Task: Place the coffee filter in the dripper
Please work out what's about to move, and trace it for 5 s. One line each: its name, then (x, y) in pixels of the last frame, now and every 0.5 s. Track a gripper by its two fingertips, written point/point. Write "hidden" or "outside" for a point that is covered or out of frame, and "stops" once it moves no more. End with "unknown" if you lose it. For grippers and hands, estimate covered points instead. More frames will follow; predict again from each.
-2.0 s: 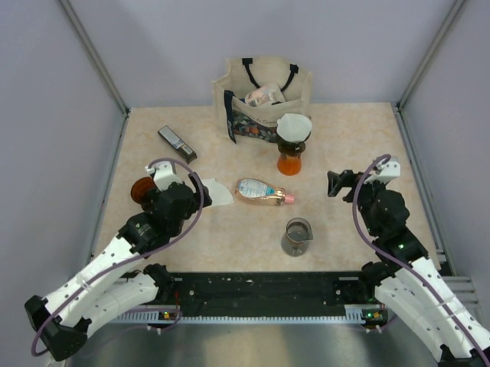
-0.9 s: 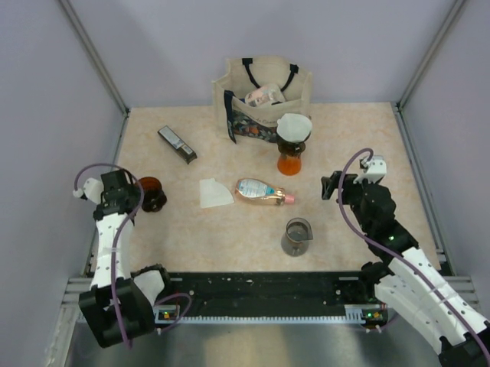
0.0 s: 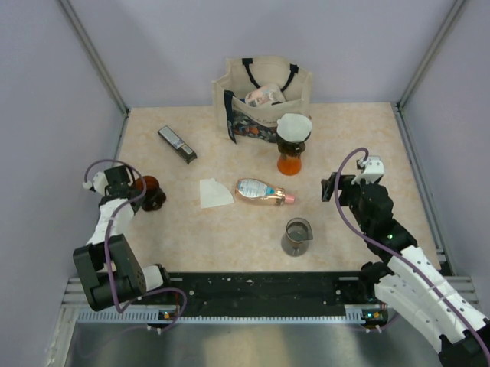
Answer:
brown coffee dripper: (149, 193) (161, 186) (243, 189) (282, 209) (295, 218) (298, 221) stops
robot's left gripper: (137, 203)/(138, 200) (149, 191)/(150, 190) (231, 181)/(232, 181) (276, 198)/(276, 199) (289, 208)/(290, 208) (291, 210)/(292, 210) (292, 209)/(296, 210) (286, 207)/(304, 215) (275, 190)/(298, 202) (195, 187)/(218, 180) (187, 207)/(204, 192)
robot's right gripper: (323, 180)/(351, 180) (323, 181)/(351, 181) (323, 181)/(351, 181) (330, 180)/(358, 182) (333, 179)/(362, 183) (333, 180)/(362, 184) (334, 180)/(363, 183) (334, 180)/(363, 184) (334, 180)/(363, 184) (318, 169)/(345, 169) (235, 172)/(258, 157)

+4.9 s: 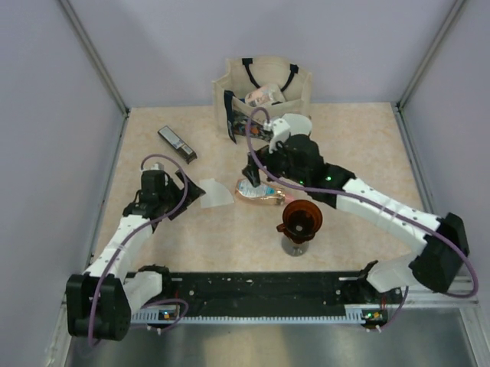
white paper coffee filter: (215, 193) (215, 193) (215, 193) (216, 193) (216, 193) (219, 193) (228, 185) (240, 189) (241, 190) (251, 193) (250, 196)
robot's left gripper: (186, 207)/(204, 192) (192, 209)/(202, 199) (197, 207)/(202, 201) (201, 205)/(204, 202) (201, 204)/(204, 201) (199, 205)/(203, 201) (193, 188)/(208, 181) (235, 200)/(242, 206) (241, 196)/(242, 196) stops
robot's right gripper: (244, 171)/(267, 157) (212, 179)/(233, 167) (209, 185)/(228, 173) (210, 189)/(224, 182) (209, 193)/(219, 188) (214, 193)/(216, 192) (222, 178)/(223, 177) (233, 185)/(234, 184) (235, 187)/(237, 186) (262, 178)/(285, 163) (270, 194)/(291, 176)

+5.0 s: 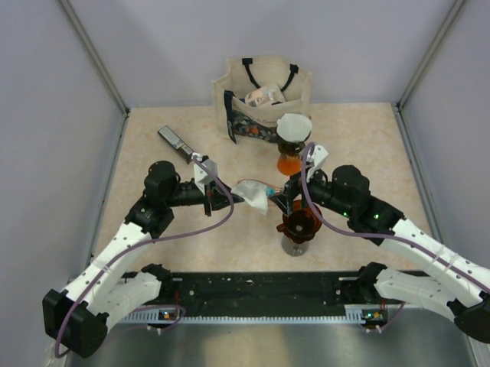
white paper coffee filter: (250, 196) (249, 195) (248, 195) (248, 194) (248, 196) (248, 196) (249, 197) (249, 196) (249, 192) (249, 185) (246, 172)
robot's left gripper: (244, 198)/(244, 198) (243, 196)/(243, 196) (243, 196)/(243, 196) (243, 196)/(243, 196) (243, 199)/(243, 199) (243, 199)/(243, 199) (243, 199)/(243, 199) (243, 197)/(243, 197) (243, 198)/(243, 198) (242, 191)/(243, 197) (216, 170)/(235, 185)
robot's right gripper: (269, 195)/(290, 177) (264, 203)/(280, 181) (253, 206)/(267, 186) (257, 204)/(268, 181) (259, 195)/(274, 173) (256, 186)/(272, 163) (252, 193)/(265, 171) (246, 199)/(256, 180) (250, 188)/(252, 186) (250, 186)/(250, 186) (252, 166)/(252, 166)

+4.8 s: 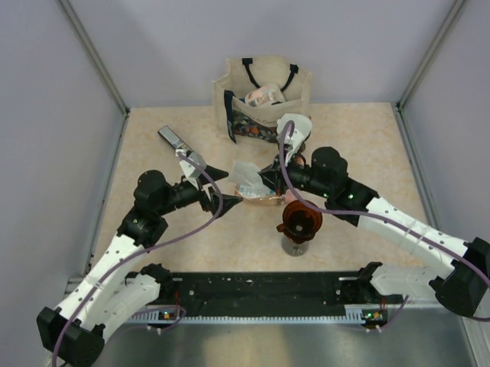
white paper coffee filter: (248, 177) (243, 162) (241, 155) (238, 162) (238, 167) (239, 166) (244, 164) (249, 161) (247, 162) stops
robot's left gripper: (228, 174)/(242, 196) (217, 166)/(237, 167) (238, 166)/(250, 168) (241, 168)/(250, 173) (235, 171)/(243, 174) (229, 172)/(239, 173) (223, 170)/(239, 171) (223, 170)/(245, 174) (223, 166)/(242, 168) (222, 163)/(240, 163) (223, 159)/(236, 159)
robot's right gripper: (254, 175)/(254, 175) (249, 165)/(250, 165) (244, 164)/(244, 164) (240, 169)/(240, 169) (241, 170)/(241, 170) (243, 168)/(243, 168) (248, 167)/(248, 167) (251, 163)/(251, 163) (248, 164)/(248, 164) stops

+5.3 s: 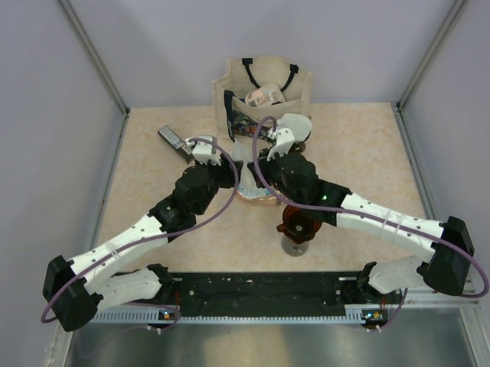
white paper coffee filter: (244, 162) (245, 167) (247, 171) (249, 176) (257, 184) (292, 205) (300, 214) (298, 211) (301, 212) (302, 215) (302, 217)
robot's left gripper: (229, 161)/(242, 161) (231, 164)/(232, 164) (230, 168)/(230, 168) (224, 171)/(245, 174) (215, 170)/(239, 177) (209, 170)/(235, 170) (209, 170)/(235, 168) (209, 171)/(235, 170) (209, 171)/(235, 170) (206, 172)/(231, 171) (203, 173)/(229, 171)
robot's right gripper: (249, 163)/(249, 163) (258, 160)/(258, 159) (264, 161)/(264, 161) (261, 165)/(262, 165) (270, 172)/(270, 172) (315, 196)/(315, 196) (316, 211)/(316, 210) (314, 208)/(329, 205) (308, 203)/(313, 202) (297, 216)/(298, 215) (296, 224)/(298, 223)

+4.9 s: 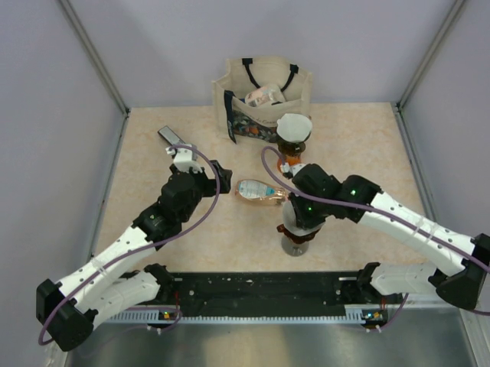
robot's left gripper: (204, 173)/(230, 171) (202, 173)/(228, 171) (201, 173)/(227, 171) (201, 173)/(227, 170) (200, 173)/(227, 170) (200, 172)/(226, 170) (198, 172)/(225, 170) (198, 172)/(225, 170) (198, 172)/(225, 170) (196, 174)/(222, 172) (176, 184)/(203, 177)
robot's right gripper: (298, 224)/(300, 223) (295, 224)/(297, 224) (295, 227)/(296, 226) (295, 226)/(297, 225) (295, 226)/(298, 224) (296, 223)/(297, 222) (296, 223)/(299, 221) (294, 219)/(299, 217) (293, 210)/(304, 204) (313, 178)/(346, 173) (337, 168)/(371, 174)

